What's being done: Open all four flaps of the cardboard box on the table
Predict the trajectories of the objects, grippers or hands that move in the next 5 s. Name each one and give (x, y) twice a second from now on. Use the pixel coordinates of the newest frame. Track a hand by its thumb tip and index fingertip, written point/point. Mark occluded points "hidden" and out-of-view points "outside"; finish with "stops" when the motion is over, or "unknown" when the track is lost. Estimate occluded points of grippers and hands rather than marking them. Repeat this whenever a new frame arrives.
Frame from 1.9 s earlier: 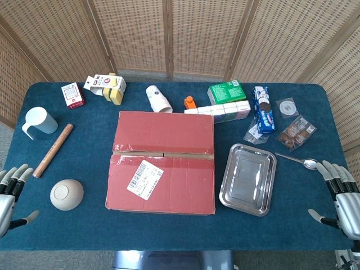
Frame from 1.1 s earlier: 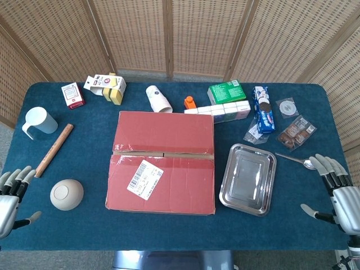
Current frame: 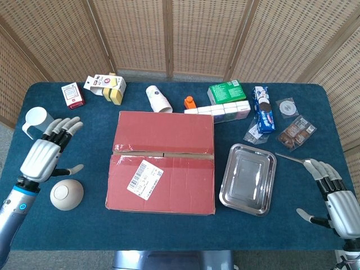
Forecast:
left robot hand: (83, 165)/(82, 124) (96, 178)/(101, 131) (112, 188)/(124, 141) (117, 193)/(132, 142) (116, 209)/(138, 154) (111, 237)/(143, 178) (108, 243)/(138, 183) (74, 215)/(81, 165) (35, 209)/(26, 165) (28, 214)/(16, 174) (27, 217)/(15, 176)
right robot hand: (297, 209)/(304, 163) (295, 210)/(301, 164) (294, 210)/(300, 164) (294, 211)/(300, 164) (293, 211)/(298, 164) (293, 210)/(300, 164) (294, 210)/(301, 163) (291, 210)/(296, 164) (285, 207)/(288, 162) (262, 190)/(262, 142) (224, 178)/(215, 133)

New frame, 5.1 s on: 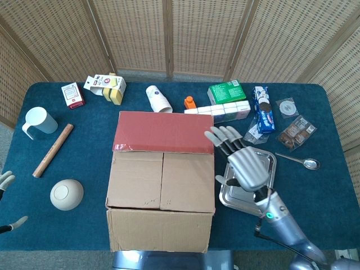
left robot hand: (27, 217)/(15, 177) (28, 215)/(14, 175) (25, 215)/(11, 175) (26, 216)/(12, 176) (27, 216)/(13, 176) (27, 215)/(14, 175) (28, 210)/(16, 169) (35, 195)/(26, 153) (62, 178)/(62, 136) (113, 173)/(125, 134) (151, 175)/(172, 138)
right robot hand: (216, 177)/(205, 132) (199, 160)/(187, 119) (191, 136)/(180, 94) (192, 99)/(186, 55) (201, 97)/(195, 49) (207, 93)/(198, 46) (220, 99)/(216, 51) (252, 124)/(252, 78) (288, 152)/(296, 108) (310, 177)/(325, 133) (323, 187)/(342, 142)

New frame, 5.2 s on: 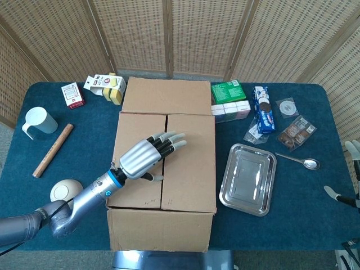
left robot hand: (163, 178)/(186, 142) (159, 174)/(180, 140) (164, 177)/(187, 144) (176, 168)/(203, 132) (202, 161)/(230, 122) (229, 158)/(256, 118) (212, 162)/(236, 126) (185, 170)/(203, 143) (175, 176)/(191, 155) (172, 178)/(184, 163) (164, 175)/(172, 163)
right robot hand: (325, 187)/(345, 142) (323, 188)/(345, 142) (323, 188)/(345, 142) (321, 189)/(343, 144) (321, 190)/(342, 144) (322, 190)/(343, 144) (321, 190)/(342, 144) (319, 190)/(338, 144) (318, 190)/(338, 145) (319, 190)/(339, 144) (319, 190)/(341, 144)

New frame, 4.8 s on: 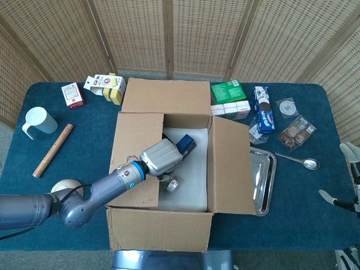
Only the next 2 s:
red cardboard box: (164, 163) (159, 162) (155, 161) stops
left robot hand: (169, 178)/(177, 166) (152, 171)/(160, 158) (120, 159)/(124, 144) (81, 158)/(76, 146) (64, 160)/(64, 143)
right robot hand: (319, 190)/(340, 144) (319, 191)/(340, 145) (317, 192)/(337, 146) (315, 194)/(333, 148) (313, 195)/(331, 148)

